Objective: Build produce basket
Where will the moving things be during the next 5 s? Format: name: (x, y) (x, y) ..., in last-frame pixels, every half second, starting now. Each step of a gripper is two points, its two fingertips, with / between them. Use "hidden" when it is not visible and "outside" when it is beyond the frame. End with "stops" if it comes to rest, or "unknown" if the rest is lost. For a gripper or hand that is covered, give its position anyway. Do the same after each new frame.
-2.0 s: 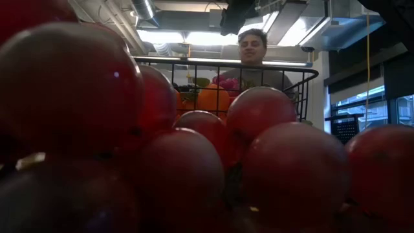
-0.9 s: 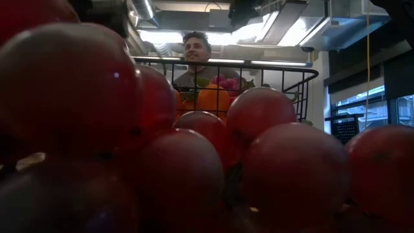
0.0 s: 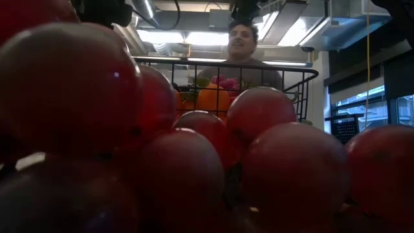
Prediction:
red grape bunch: hidden hidden hidden hidden hidden hidden hidden hidden (151, 20) (158, 27) (162, 40)
robot's left gripper: (109, 67)/(109, 67) (108, 77)/(111, 75) (106, 109)/(109, 108) (87, 124)/(89, 124) (93, 132)/(95, 132) (102, 133)/(103, 133) (89, 123)/(89, 123) (105, 67)/(105, 67) (135, 15)/(135, 15) (158, 9)/(158, 9) (167, 16)/(167, 16)
robot's right gripper: (243, 11)/(239, 18) (243, 11)/(239, 18) (243, 10)/(239, 18) (243, 10)/(239, 18) (243, 10)/(239, 18) (243, 10)/(240, 18) (245, 6)/(242, 13) outside/(245, 7) (248, 5)/(245, 12) (248, 14)/(246, 20) (248, 14)/(246, 20)

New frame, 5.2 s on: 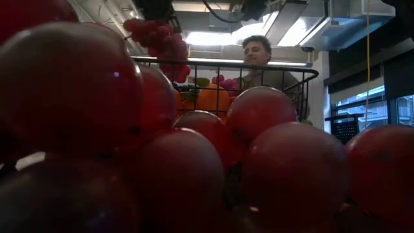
red grape bunch: (163, 46) (161, 61) (155, 75) (152, 79) stops
dark red grape bunch: (181, 149) (181, 149) (181, 149) (181, 149) (181, 149) (181, 149) (181, 149) (181, 149) (179, 149) (175, 149) (172, 149)
robot's left gripper: (164, 24)/(164, 24) (168, 45)/(168, 45) (171, 51)/(169, 48) (169, 55)/(167, 51) (160, 38)/(159, 35) (140, 12)/(138, 8) outside (133, 0)/outside outside stops
robot's right gripper: (248, 14)/(246, 20) (248, 14)/(246, 20) (248, 14)/(245, 20) (249, 12)/(246, 18) outside outside outside (289, 7)/(268, 42) (261, 54)/(239, 96) (281, 64)/(258, 117) (259, 38)/(244, 100)

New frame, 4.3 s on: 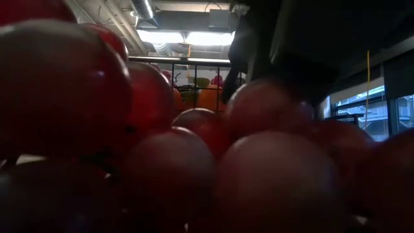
dark red grape bunch: (176, 149) (173, 149) (171, 149) (171, 150) (171, 152) (162, 83) (165, 26) (206, 29) (216, 65) (216, 76) (219, 76)
robot's right gripper: (293, 73)/(261, 119) (262, 36)/(242, 97) (249, 69)/(239, 118) (255, 106)/(247, 139) (241, 120)/(241, 121) (211, 22)/(211, 22) outside outside (222, 48)/(222, 48) (223, 57)/(223, 58) (230, 41)/(230, 49)

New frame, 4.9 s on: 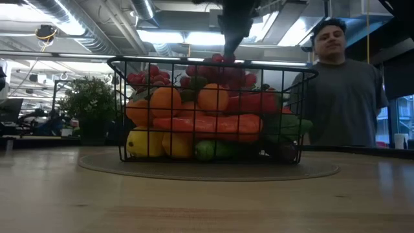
robot's left gripper: outside outside outside outside outside outside outside (91, 0)/(91, 0) (111, 41)/(111, 41) (115, 70)/(115, 70) (114, 69)/(114, 69)
robot's right gripper: (230, 49)/(230, 56) (247, 30)/(246, 38) (240, 11)/(240, 11) outside outside outside outside (347, 4)/(347, 4) (330, 37)/(330, 37) (331, 44)/(331, 44) (331, 48)/(331, 48)

